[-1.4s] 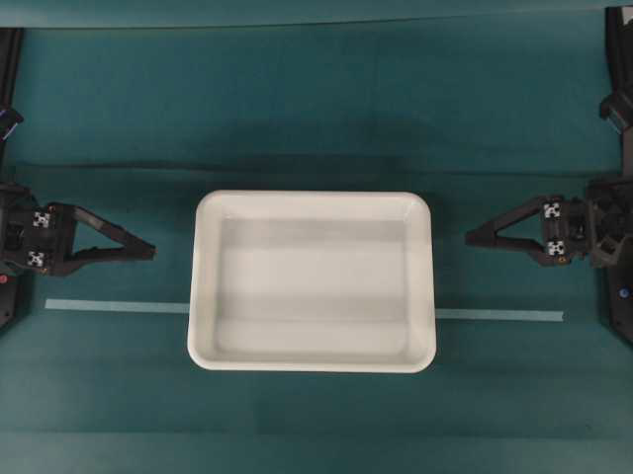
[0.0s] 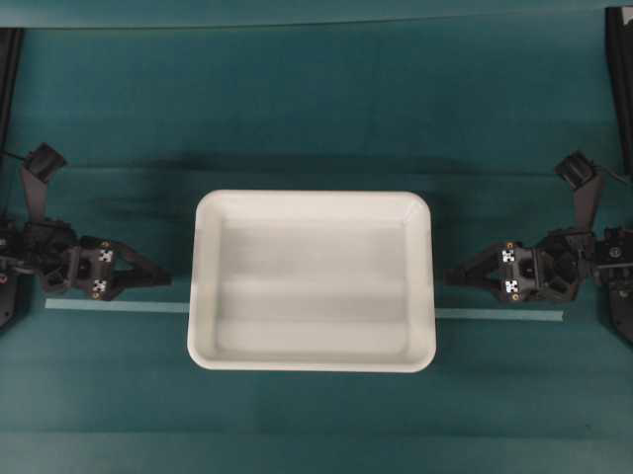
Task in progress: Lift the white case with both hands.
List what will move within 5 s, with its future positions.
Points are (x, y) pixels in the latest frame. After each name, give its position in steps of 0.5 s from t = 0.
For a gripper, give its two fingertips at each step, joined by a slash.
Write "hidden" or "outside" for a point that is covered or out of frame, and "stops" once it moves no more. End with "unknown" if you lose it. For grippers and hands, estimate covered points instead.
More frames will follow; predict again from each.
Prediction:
white rectangular case: (313, 280) (313, 280) (313, 280) (313, 280) (313, 280) (314, 279) (315, 278) (321, 270) (326, 263) (331, 256) (335, 233)
robot's left gripper: (165, 272)/(181, 278) (188, 266)/(207, 274) (204, 267)/(225, 275) (204, 267)/(224, 274) (211, 272)/(215, 273) (211, 271)/(215, 272) (218, 266)/(221, 267) (214, 260)/(218, 260) (209, 255)/(212, 255) (214, 242)/(216, 241) (198, 217)/(198, 216)
robot's right gripper: (442, 278)/(465, 277) (426, 271)/(450, 272) (409, 268)/(435, 269) (407, 267)/(432, 269) (420, 271)/(425, 272) (417, 272)/(423, 273) (418, 270)/(424, 272) (422, 266)/(428, 268) (439, 255)/(444, 258) (452, 249)/(458, 252) (478, 219)/(481, 223)

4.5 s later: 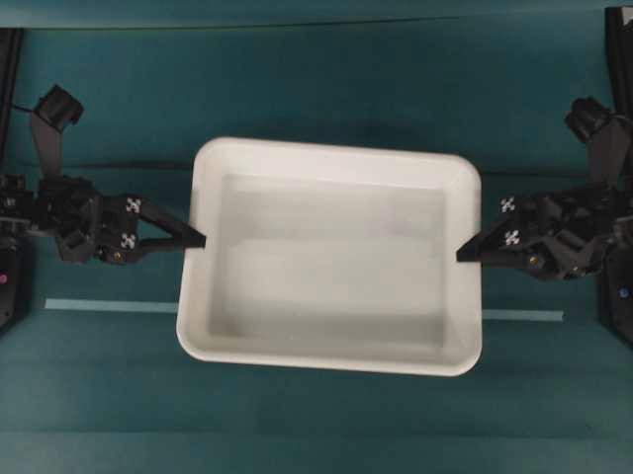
white rectangular case: (331, 256) (335, 232) (339, 209) (343, 187) (347, 175) (347, 181) (341, 213) (336, 241) (327, 259) (317, 273) (316, 279)
robot's left gripper: (214, 241)/(216, 240) (197, 216)/(198, 215) (181, 195)/(181, 193) (166, 173)/(165, 170) (163, 160)/(161, 157) (168, 166)/(167, 163) (194, 207)/(196, 206) (210, 232)/(213, 232) (204, 250)/(207, 249) (195, 274)/(198, 274) (198, 275)/(201, 275)
robot's right gripper: (453, 249)/(459, 252) (478, 219)/(481, 222) (498, 198)/(501, 203) (525, 169)/(525, 175) (535, 160)/(535, 166) (533, 162)/(533, 168) (488, 211)/(491, 215) (463, 242)/(469, 244) (441, 254)/(448, 255) (432, 263)/(439, 264) (428, 271)/(435, 272)

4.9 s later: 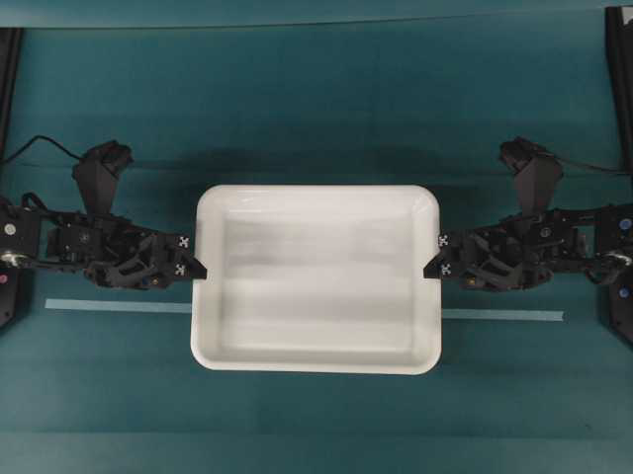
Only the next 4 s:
robot's left gripper: (198, 275)/(202, 275) (202, 274)/(206, 274) (204, 274)/(207, 274) (178, 277)/(220, 275) (183, 262)/(220, 266) (148, 231)/(167, 250) (112, 204)/(114, 245) (83, 174)/(70, 241) (67, 163)/(51, 235)
robot's right gripper: (430, 271)/(437, 272) (429, 274)/(436, 274) (423, 274)/(445, 275) (410, 273)/(455, 275) (417, 269)/(460, 266) (454, 232)/(484, 210) (510, 213)/(523, 164) (551, 209)/(556, 142) (573, 207)/(574, 136)

